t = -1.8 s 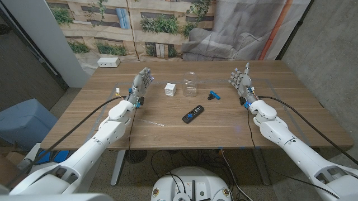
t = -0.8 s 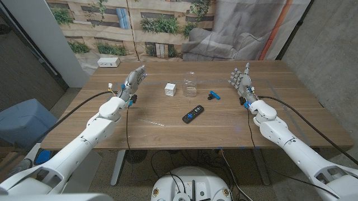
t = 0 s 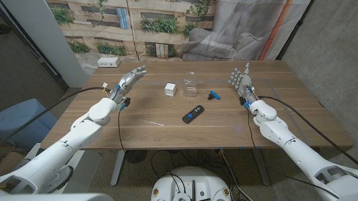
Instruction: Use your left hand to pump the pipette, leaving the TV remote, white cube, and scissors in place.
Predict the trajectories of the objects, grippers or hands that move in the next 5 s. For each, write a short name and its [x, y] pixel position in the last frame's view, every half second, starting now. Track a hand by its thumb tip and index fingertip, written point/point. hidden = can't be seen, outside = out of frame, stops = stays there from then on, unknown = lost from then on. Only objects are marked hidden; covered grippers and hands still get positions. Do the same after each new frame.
left robot hand: [146, 73]/[145, 67] [148, 75]/[147, 68] [150, 81]/[149, 71] [152, 88]/[152, 75] [152, 97]/[155, 83] [152, 106]/[158, 90] [153, 116]/[161, 100] [153, 120]/[162, 105] [155, 122]/[164, 108] [157, 124]/[165, 111] [158, 125]/[164, 113]

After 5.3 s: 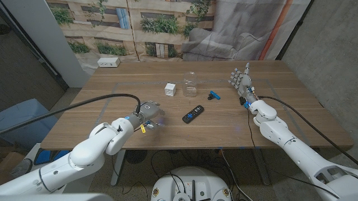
left robot hand: [158, 126]/[164, 114] [158, 126]/[164, 117] [160, 126]/[164, 120] [160, 126]/[164, 122] stops

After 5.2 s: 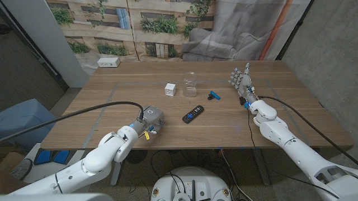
clear plastic pipette: [153, 123] [153, 123] [153, 121] [154, 117] [156, 113] [158, 108] [162, 103] [167, 96] [170, 89] [173, 82] [180, 74]
left robot hand: [161, 126]/[163, 123] [161, 125]/[163, 123] [161, 122]/[163, 121] [162, 117]/[164, 115] [163, 112]/[165, 109] [165, 106]/[168, 103] [169, 99]/[171, 96] [172, 92]/[173, 89] [174, 85]/[176, 82] [176, 77]/[178, 74] [180, 69]/[183, 66]

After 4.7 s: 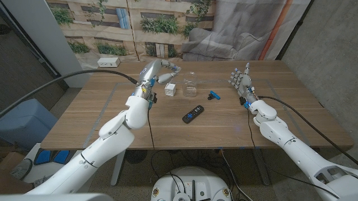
clear plastic pipette: [177, 78] [182, 70] [184, 65] [187, 63] [190, 63] [192, 66] [193, 69] [192, 73] [190, 75] stops
left robot hand: [177, 73]/[180, 70] [183, 66]/[185, 63] [185, 61]/[187, 57] [188, 59]/[190, 55] [191, 58]/[192, 55] [192, 61]/[193, 58] [193, 64]/[195, 61] [191, 67]/[193, 64] [189, 69]/[190, 66] stops

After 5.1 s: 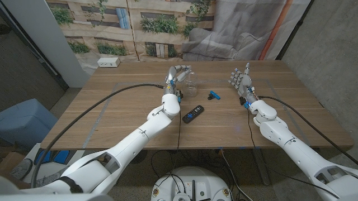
clear plastic pipette: [190, 77] [191, 77] [191, 77] [192, 77] [192, 78] [190, 78] [189, 78] [188, 75] [187, 72] [186, 68] [185, 64]
left robot hand: [190, 70]/[191, 68] [190, 71]/[191, 68] [190, 71]/[191, 68] [190, 71]/[191, 68] [190, 71]/[191, 69] [190, 71]/[191, 69] [190, 71]/[191, 69] [189, 69]/[190, 66] [188, 66]/[189, 63] [186, 62]/[188, 59] [185, 58]/[186, 55]

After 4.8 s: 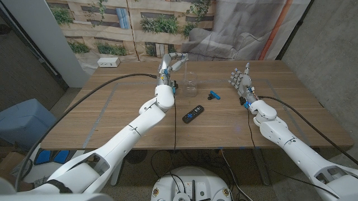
clear plastic pipette: [186, 65] [184, 61] [180, 59] [176, 61] [172, 66] [169, 73] [168, 78] [168, 82] [168, 86] [168, 89] [168, 89]
left robot hand: [186, 59]/[187, 56] [184, 56]/[185, 53] [180, 54]/[181, 50] [176, 54]/[176, 51] [172, 59]/[172, 56] [170, 66]/[169, 62] [169, 71]/[168, 68] [168, 76]/[168, 73] [168, 80]/[168, 77] [168, 82]/[169, 79] [169, 83]/[169, 80]

